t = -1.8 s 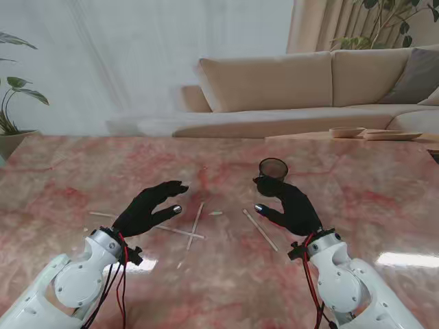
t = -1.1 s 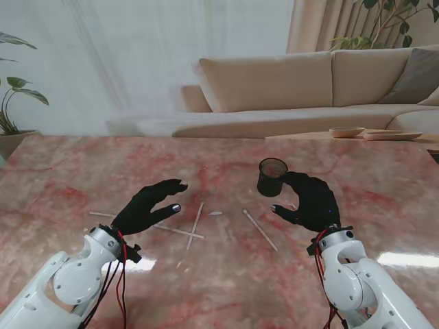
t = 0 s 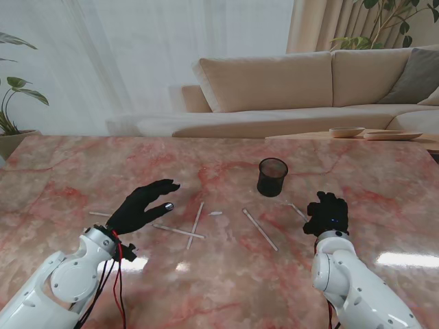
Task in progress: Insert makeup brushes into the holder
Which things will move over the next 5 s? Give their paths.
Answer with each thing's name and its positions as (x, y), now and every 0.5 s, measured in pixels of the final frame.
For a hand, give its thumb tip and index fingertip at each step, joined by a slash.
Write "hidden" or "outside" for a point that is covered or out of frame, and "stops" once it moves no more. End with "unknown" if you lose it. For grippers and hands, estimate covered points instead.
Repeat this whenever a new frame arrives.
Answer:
pale pink makeup brush: (309, 221) (309, 221) (309, 221) (309, 222) (309, 222) (309, 221) (308, 219) (301, 197) (289, 164) (280, 151) (277, 153)
left black-gloved robot hand: (172, 206)/(180, 186) (171, 206)/(178, 186) (169, 206)/(176, 187) (167, 206)/(174, 186) (165, 205)/(172, 186) stops
right black-gloved robot hand: (305, 228)/(309, 209) (303, 228)/(306, 212) (300, 225)/(305, 212) (299, 225)/(304, 213) (298, 224)/(303, 214) (299, 224)/(304, 213) (302, 224)/(305, 211) (299, 201)/(300, 193) (289, 167)/(289, 160) (281, 151)/(282, 145) (278, 152)/(279, 146)

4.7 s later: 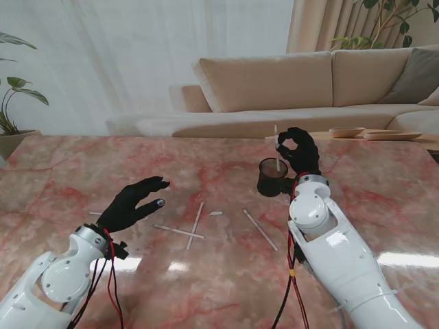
pale pink makeup brush: (277, 148) (277, 156) (278, 163) (279, 170) (281, 174) (281, 174) (281, 173) (282, 177) (284, 175) (272, 172) (276, 173)
right black-gloved robot hand: (278, 147)/(279, 141) (278, 155)/(279, 149) (279, 162)/(280, 156) (281, 168)/(282, 160) (282, 173)/(285, 159) (282, 175)/(286, 160) (282, 174)/(287, 161) (283, 178)/(289, 164) (283, 183)/(292, 164) (286, 194)/(297, 173) (281, 211)/(291, 191)

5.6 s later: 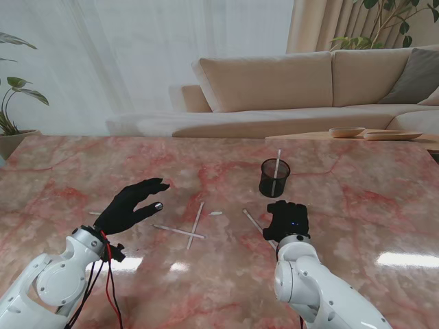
right black-gloved robot hand: (265, 234)/(268, 209) (254, 239)/(259, 217) (256, 238)/(259, 221) (255, 235)/(258, 222) (262, 233)/(259, 224) (263, 234)/(260, 224) (261, 235)/(258, 224) (258, 236)/(255, 225) (255, 237)/(259, 228) (253, 230)/(252, 218) (259, 230)/(248, 222)

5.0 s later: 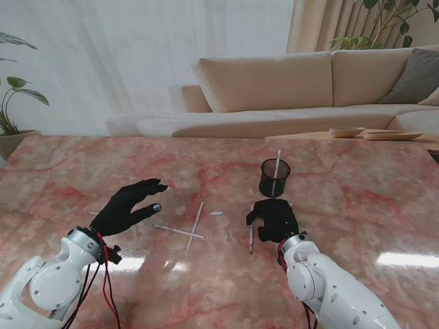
pale pink makeup brush: (252, 229) (254, 229) (265, 230) (264, 229) (263, 230) (263, 230) (264, 229) (266, 228) (269, 214) (278, 193) (281, 176)
right black-gloved robot hand: (259, 230)/(248, 222) (257, 230)/(251, 224) (265, 233)/(261, 228) (263, 232)/(259, 226) (265, 232)/(259, 228) (265, 232)/(259, 228) (267, 232)/(261, 227) (269, 228)/(265, 224) (272, 214)/(270, 208) (282, 195)/(284, 185) (285, 178)/(286, 170)

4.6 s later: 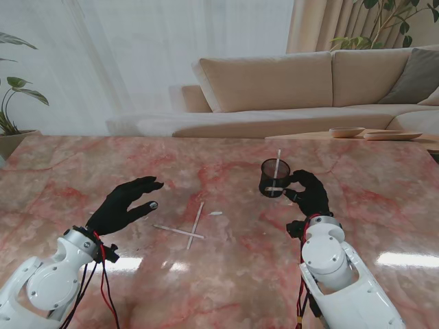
pale pink makeup brush: (280, 189) (281, 172) (281, 159) (279, 161) (282, 165) (285, 167) (281, 170) (270, 175) stops
right black-gloved robot hand: (284, 191)/(287, 180) (285, 174)/(285, 166) (284, 161)/(283, 156) (281, 164)/(281, 159) (283, 167)/(283, 162) (287, 170)/(287, 165) (289, 171)/(291, 165) (291, 171)/(293, 161) (269, 191)/(274, 173) (246, 210)/(255, 184) (213, 224)/(219, 199)

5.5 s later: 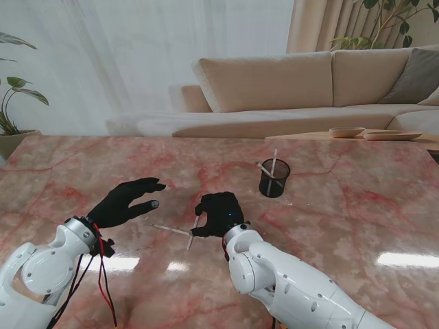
pale pink makeup brush: (178, 231) (178, 231) (178, 231) (178, 232) (177, 234) (178, 233) (183, 221) (197, 192) (224, 158) (260, 141) (279, 144)
left black-gloved robot hand: (158, 204)/(165, 186) (154, 206)/(160, 187) (149, 207)/(156, 189) (148, 208)/(154, 189) (147, 208)/(153, 190) (146, 209)/(152, 190) (145, 208)/(151, 189) (143, 207)/(149, 187) (148, 208)/(154, 189) (155, 209)/(161, 191) (160, 210)/(165, 193)
right black-gloved robot hand: (192, 232)/(197, 212) (182, 236)/(183, 218) (175, 238)/(173, 222) (174, 237)/(171, 224) (174, 237)/(171, 228) (176, 236)/(174, 228) (180, 225)/(178, 217) (194, 195)/(194, 187) (223, 161)/(224, 154) (259, 143)/(263, 137) (277, 145)/(281, 138)

